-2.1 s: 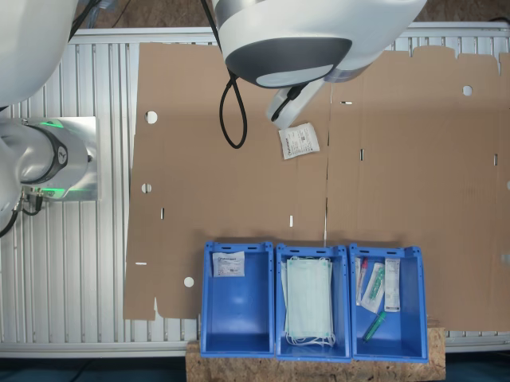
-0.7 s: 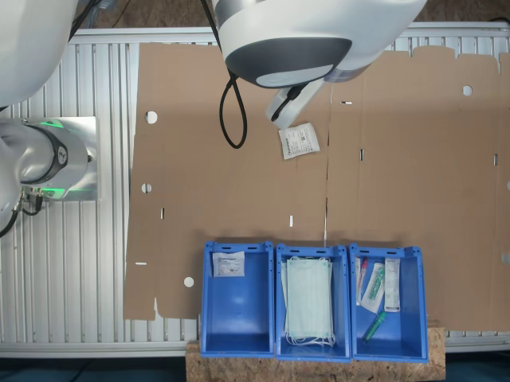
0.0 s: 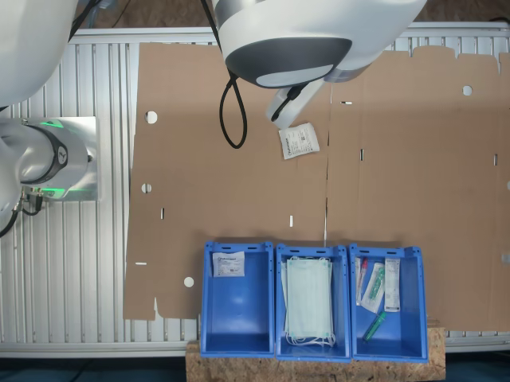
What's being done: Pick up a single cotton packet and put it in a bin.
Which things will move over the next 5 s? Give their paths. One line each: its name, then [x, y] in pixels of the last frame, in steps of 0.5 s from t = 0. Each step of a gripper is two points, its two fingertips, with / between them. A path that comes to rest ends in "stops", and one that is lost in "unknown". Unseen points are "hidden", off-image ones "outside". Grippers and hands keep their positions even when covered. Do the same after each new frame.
white cotton packet: [299, 141] [299, 141] [299, 141] [299, 141] [299, 141] [299, 141] [299, 141] [302, 141] [306, 141] [310, 141] [312, 142]
gripper: [326, 70]/[293, 108] [326, 70]/[293, 108] [326, 70]/[293, 108] [326, 70]/[293, 108] [326, 71]/[293, 109] [324, 81]/[295, 115] [296, 100]/[271, 129] [297, 109]/[275, 136] [302, 117]/[282, 143] [315, 118]/[295, 144] [323, 124]/[302, 150]

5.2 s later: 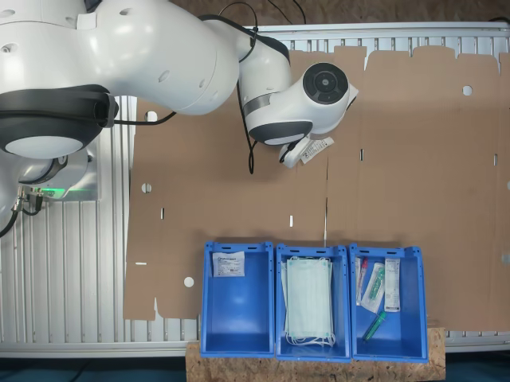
gripper: [324, 128]/[303, 154] [322, 134]/[300, 158] [320, 133]/[299, 157] [320, 133]/[299, 157] [320, 133]/[299, 157] [320, 133]/[299, 157] [320, 133]/[299, 157] [320, 133]/[299, 157] [319, 134]/[300, 156] [312, 142]/[307, 148] [311, 143]/[308, 147]

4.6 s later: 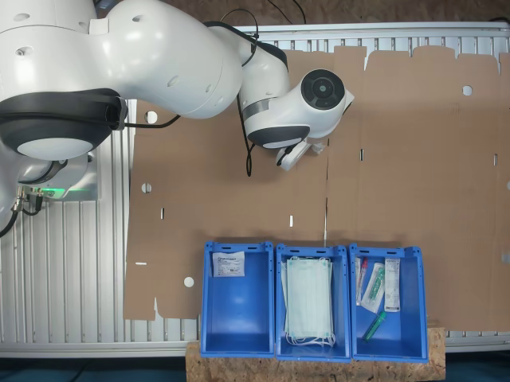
white cotton packet: [312, 141] [312, 141] [316, 139] [315, 134] [300, 170] [284, 208] hidden hidden hidden hidden hidden
gripper: [312, 142]/[307, 148] [311, 143]/[308, 147] [314, 142]/[311, 145] [316, 134]/[312, 138] [308, 148]/[303, 152] [292, 213]/[287, 216] [272, 264]/[266, 265] [260, 276]/[254, 278] [252, 286]/[246, 287] stops

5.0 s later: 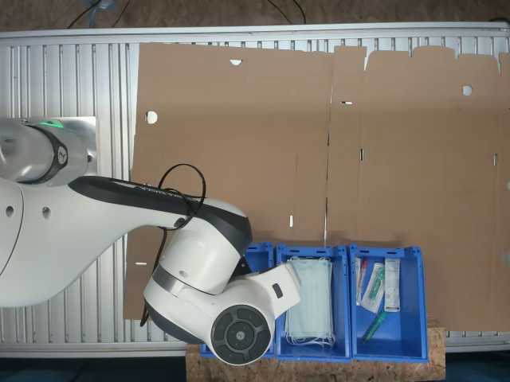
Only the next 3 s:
gripper: [249, 285]/[244, 288] [259, 280]/[234, 293] [264, 277]/[229, 296] stops

